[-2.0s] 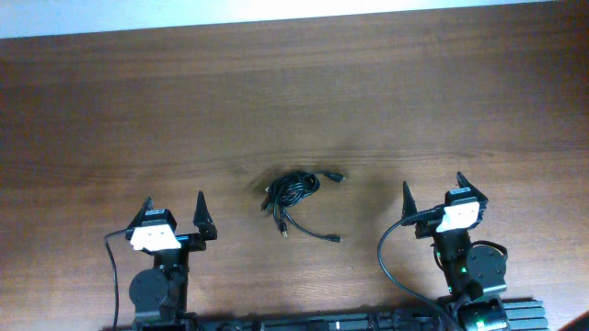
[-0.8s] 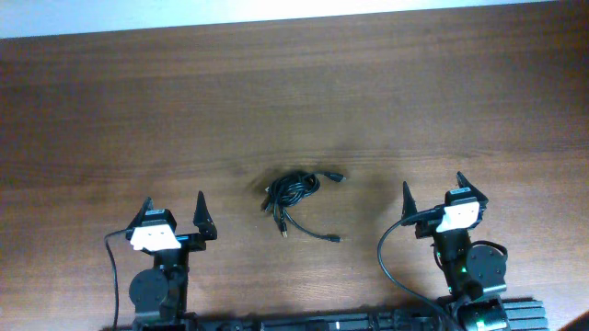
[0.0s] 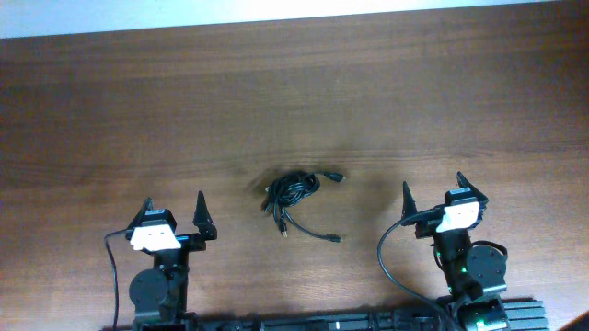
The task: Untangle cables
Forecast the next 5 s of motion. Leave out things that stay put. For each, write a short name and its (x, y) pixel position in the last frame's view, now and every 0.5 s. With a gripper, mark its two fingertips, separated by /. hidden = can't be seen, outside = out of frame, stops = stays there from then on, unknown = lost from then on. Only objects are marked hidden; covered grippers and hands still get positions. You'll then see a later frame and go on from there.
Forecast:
robot's left gripper: (153, 198)/(200, 192) (153, 198)/(200, 192) (153, 199)/(200, 193) (153, 199)/(201, 193) (165, 185)/(212, 183) (170, 178)/(218, 183) (199, 177)/(243, 185) (223, 175)/(264, 181) (226, 175)/(267, 182) (237, 181)/(277, 191) (240, 184)/(280, 189)

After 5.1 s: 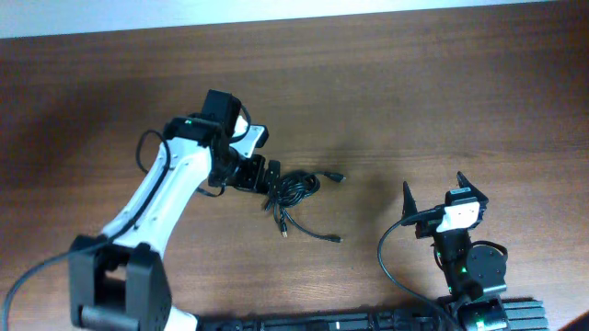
black cable bundle: (295, 194) (301, 196) (313, 198) (316, 199) (316, 198) (315, 193) (323, 160) (329, 151) (340, 141) (344, 131) (350, 134)
robot's left gripper: (242, 183)/(281, 188) (249, 195)/(286, 198) (274, 189)/(310, 200) (277, 179)/(310, 200) (295, 180)/(314, 196) (306, 186)/(307, 187) (314, 147)/(316, 148) (319, 137)/(320, 139) (335, 128)/(336, 130) (341, 114)/(342, 116) (352, 102)/(353, 105)
robot's right gripper: (406, 182)/(455, 173) (406, 182)/(455, 173) (406, 182)/(455, 173) (406, 182)/(455, 173) (406, 182)/(455, 173) (406, 182)/(455, 173) (406, 182)/(455, 173) (402, 179)/(452, 165) (405, 179)/(455, 163) (413, 163)/(466, 144) (398, 179)/(439, 150)

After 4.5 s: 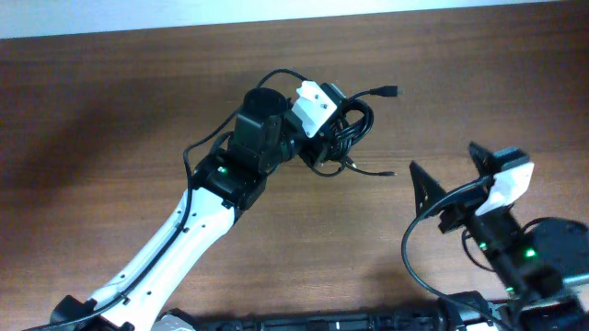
black cable bundle: (344, 131) (350, 134) (355, 137) (358, 139) (367, 143) (371, 148) (356, 160) (349, 175) (343, 191) (339, 206) (340, 211)
robot's left gripper: (341, 114)/(342, 116) (352, 102)/(353, 105) (356, 107)/(357, 110) (359, 111)/(359, 113) (363, 111)/(365, 121) (318, 85)/(346, 139) (303, 93)/(333, 139) (306, 134)/(320, 189) (314, 157)/(319, 214) (327, 181)/(321, 230) (327, 187)/(322, 223)
robot's right gripper: (413, 163)/(466, 144) (398, 179)/(439, 150) (387, 125)/(403, 131) (372, 135)/(384, 139) (378, 138)/(380, 139) (391, 136)/(395, 136) (371, 153)/(374, 149) (363, 170)/(365, 165) (358, 193)/(358, 186) (355, 201)/(355, 194) (358, 211)/(356, 204)

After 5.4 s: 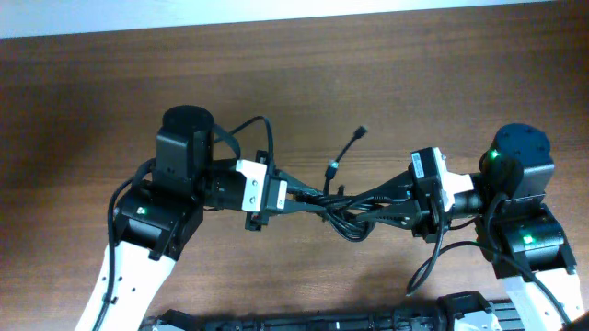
black cable bundle: (346, 209) (353, 211) (355, 203) (350, 178) (335, 142) (323, 116) (322, 103) (337, 102) (347, 102) (355, 108) (355, 107)
robot's left gripper: (326, 200)/(325, 206) (338, 208)/(337, 216) (338, 203)/(338, 204) (334, 175)/(334, 176) (322, 126)/(322, 126) (308, 106)/(309, 106) (302, 94)/(302, 95) (303, 83)/(303, 83) (328, 94)/(329, 94) (336, 100)/(336, 100) (336, 99)/(336, 99)
robot's right gripper: (358, 210)/(357, 203) (359, 213)/(358, 206) (361, 223)/(356, 195) (354, 191)/(359, 156) (358, 157)/(372, 135) (365, 142)/(384, 132) (364, 141)/(389, 129) (357, 158)/(376, 134) (355, 169)/(371, 140) (360, 157)/(371, 142) (366, 148)/(366, 148)

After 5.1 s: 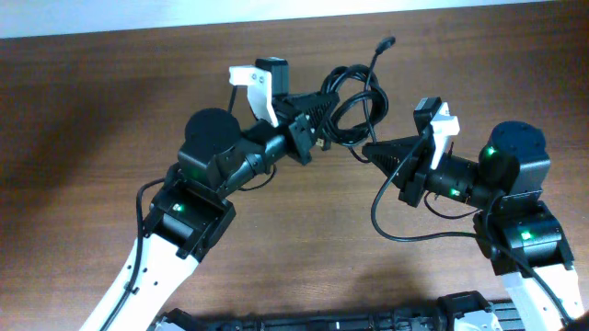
black cable bundle: (353, 106) (337, 91) (329, 82) (323, 82) (318, 86) (352, 108) (357, 105) (341, 91) (326, 85) (316, 96) (305, 107)
robot's left gripper: (332, 96)/(333, 96) (311, 79)/(312, 79) (301, 68)/(301, 68) (294, 62)/(295, 62) (298, 70)/(298, 70) (336, 90)/(336, 90) (339, 89)/(340, 89) (317, 66)/(318, 66) (302, 71)/(303, 70) (290, 96)/(291, 96) (282, 103)/(282, 103)
robot's right gripper: (365, 148)/(365, 148) (363, 151)/(363, 151) (360, 155)/(360, 154) (360, 155)/(360, 155) (354, 171)/(367, 144) (355, 168)/(366, 146) (360, 157)/(360, 157) (360, 158)/(360, 158) (363, 151)/(363, 151) (371, 141)/(371, 141) (372, 140)/(373, 139)

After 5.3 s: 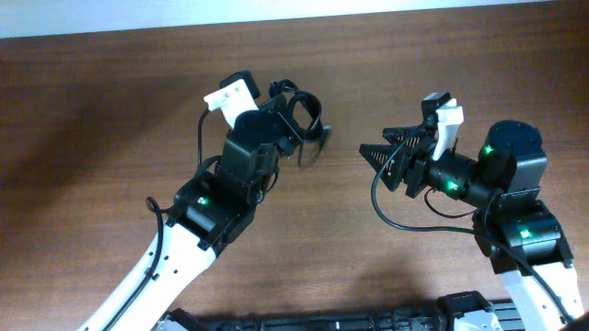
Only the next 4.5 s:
black cable bundle: (298, 114) (324, 117) (350, 120) (358, 122) (358, 122) (359, 122) (356, 120) (356, 118) (341, 104) (296, 73)
robot's left gripper: (281, 99)/(281, 99) (323, 93)/(323, 93) (342, 99)/(343, 99) (358, 110)/(359, 110) (370, 126)/(371, 126) (348, 108)/(349, 108) (333, 102)/(334, 102) (330, 99)/(331, 99) (312, 79)/(313, 79) (271, 63)/(272, 63)
robot's right gripper: (363, 147)/(383, 132) (364, 141)/(383, 129) (364, 136)/(378, 130) (368, 134)/(376, 131) (372, 133)/(372, 133) (372, 134)/(372, 134) (368, 133)/(368, 133) (362, 140)/(362, 139) (361, 142)/(361, 142) (359, 176)/(359, 155)

